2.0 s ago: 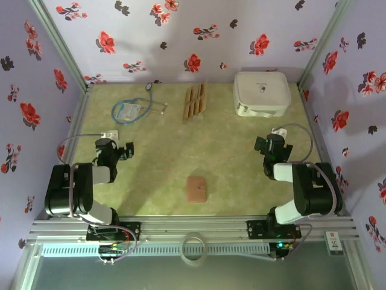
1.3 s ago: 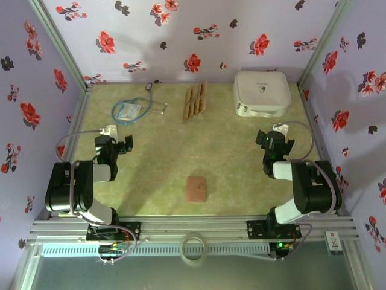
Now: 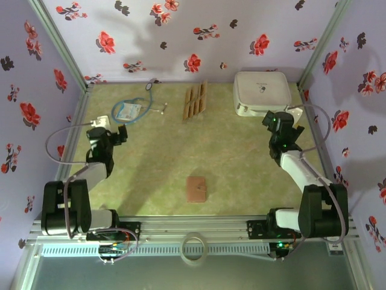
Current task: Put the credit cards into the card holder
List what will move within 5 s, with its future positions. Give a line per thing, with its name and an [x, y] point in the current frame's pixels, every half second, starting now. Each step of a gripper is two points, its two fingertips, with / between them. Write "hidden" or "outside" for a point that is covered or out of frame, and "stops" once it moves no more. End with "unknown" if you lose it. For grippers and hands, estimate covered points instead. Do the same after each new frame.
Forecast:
brown leather card holder: [196, 189] [196, 189] [196, 189] [196, 189] [195, 182] [194, 174] [193, 161] stops
robot's left gripper: [98, 129]/[120, 126] [109, 124]/[131, 118] [123, 137]/[145, 133] [124, 137]/[146, 134] [124, 135]/[146, 132] [124, 135]/[146, 131] [126, 132]/[148, 129] [134, 133]/[154, 125] [148, 139]/[166, 131] [151, 141]/[169, 133] [152, 142]/[170, 135]
robot's right gripper: [274, 114]/[294, 125] [242, 129]/[260, 136] [212, 171]/[230, 171] [196, 198]/[213, 184] [197, 201]/[212, 185] [200, 185]/[217, 172] [194, 171]/[212, 160] [201, 155]/[216, 159] [199, 160]/[207, 165] [198, 160]/[206, 166] [198, 162]/[203, 166]

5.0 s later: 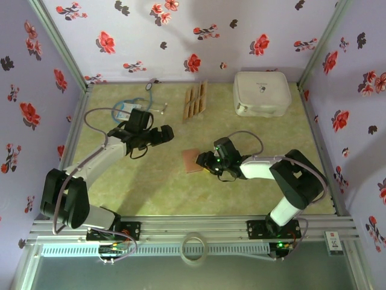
brown leather card holder: [192, 161] [189, 159] [192, 155] [195, 150] [192, 142] [188, 133] [185, 124] [185, 125] [182, 131] [181, 133] [181, 135]
robot's left gripper: [152, 142]/[170, 135] [152, 142]/[171, 135] [154, 143]/[173, 136] [161, 140]/[178, 132] [172, 129]/[184, 117] [182, 124]/[188, 109] [185, 118]/[187, 110] [185, 117]/[187, 113] [182, 120]/[183, 119] [179, 124]/[180, 123] [179, 123]/[180, 122]
robot's right gripper: [197, 162]/[203, 166] [198, 163]/[198, 163] [200, 156]/[200, 156] [201, 149]/[201, 149] [197, 130]/[197, 130] [194, 126]/[194, 126] [194, 124]/[194, 125] [196, 128]/[196, 128] [199, 130]/[209, 135] [185, 135]/[201, 136] [182, 135]/[198, 135]

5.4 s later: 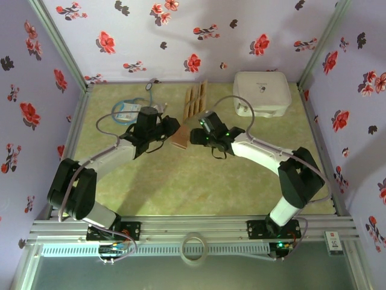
brown leather card holder: [180, 136] [180, 137] [183, 140] [185, 140] [185, 140] [185, 140] [184, 141] [184, 142] [184, 142] [184, 146] [185, 150]
robot's left gripper: [179, 124]/[179, 124] [178, 125]/[178, 124] [184, 130]/[185, 129] [185, 129]/[186, 128] [185, 127]/[186, 127] [184, 128]/[185, 127] [184, 128]/[185, 128] [183, 129]/[184, 129] [183, 129]/[184, 129] [181, 130]/[186, 127] [181, 144]/[187, 138]
robot's right gripper: [195, 136]/[209, 138] [207, 140]/[222, 142] [200, 136]/[215, 139] [191, 135]/[205, 137] [187, 136]/[200, 137] [187, 137]/[200, 138] [212, 148]/[224, 150] [201, 138]/[211, 142] [196, 139]/[200, 141] [196, 138]/[196, 139] [194, 138]/[194, 139]

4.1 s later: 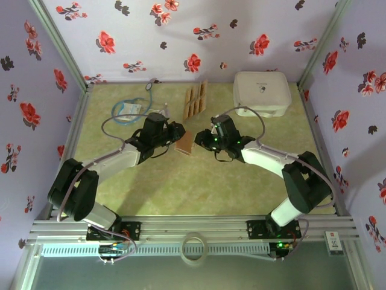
brown leather card holder: [184, 142] [185, 147] [185, 151] [186, 155] [188, 156] [189, 157] [192, 157] stops
robot's left gripper: [183, 129]/[184, 129] [181, 132]/[186, 129] [180, 143]/[187, 137] [175, 146]/[182, 140] [169, 154]/[180, 151] [171, 157]/[183, 156] [173, 158]/[184, 157] [182, 154]/[185, 154] [183, 155]/[186, 154] [183, 155]/[186, 154] [179, 154]/[189, 154]
robot's right gripper: [196, 139]/[198, 140] [196, 137]/[196, 138] [194, 138]/[194, 138] [193, 139]/[193, 139] [197, 142]/[197, 142] [210, 149]/[210, 149] [216, 156]/[217, 156] [217, 154]/[224, 157] [208, 153]/[216, 155] [205, 159]/[210, 161] [205, 159]/[209, 160]

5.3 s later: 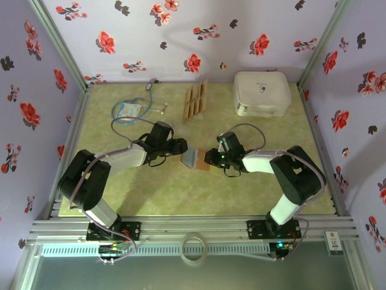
robot's left gripper: [175, 148]/[185, 146] [178, 146]/[183, 145] [180, 146]/[181, 146] [189, 146]/[189, 146] [187, 148]/[187, 148] [184, 150]/[184, 150] [179, 153]/[182, 153] [170, 158]/[179, 158] [169, 159]/[179, 159] [168, 159]/[178, 159] [170, 152]/[180, 152]
robot's right gripper: [206, 159]/[209, 160] [206, 159]/[210, 160] [206, 159]/[210, 160] [204, 157]/[207, 159] [208, 156]/[216, 159] [212, 149]/[221, 151] [203, 158]/[210, 159] [203, 159]/[210, 160] [202, 158]/[212, 159] [203, 143]/[223, 143] [207, 149]/[218, 150]

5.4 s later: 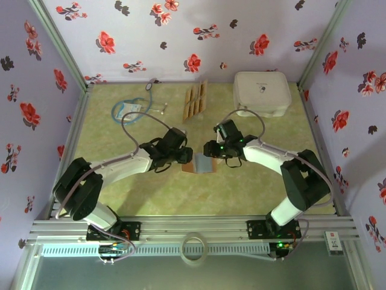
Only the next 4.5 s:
robot's left gripper: [180, 152]/[189, 153] [181, 160]/[187, 161] [179, 161]/[185, 163] [179, 160]/[186, 161] [186, 153]/[193, 154] [185, 162]/[190, 163] [182, 162]/[190, 164] [182, 162]/[191, 164] [182, 161]/[194, 164] [186, 158]/[197, 162]
robot's right gripper: [206, 151]/[213, 152] [206, 153]/[211, 154] [205, 153]/[211, 154] [205, 155]/[211, 156] [205, 156]/[211, 156] [205, 156]/[211, 156] [205, 156]/[210, 157] [201, 155]/[207, 156] stops

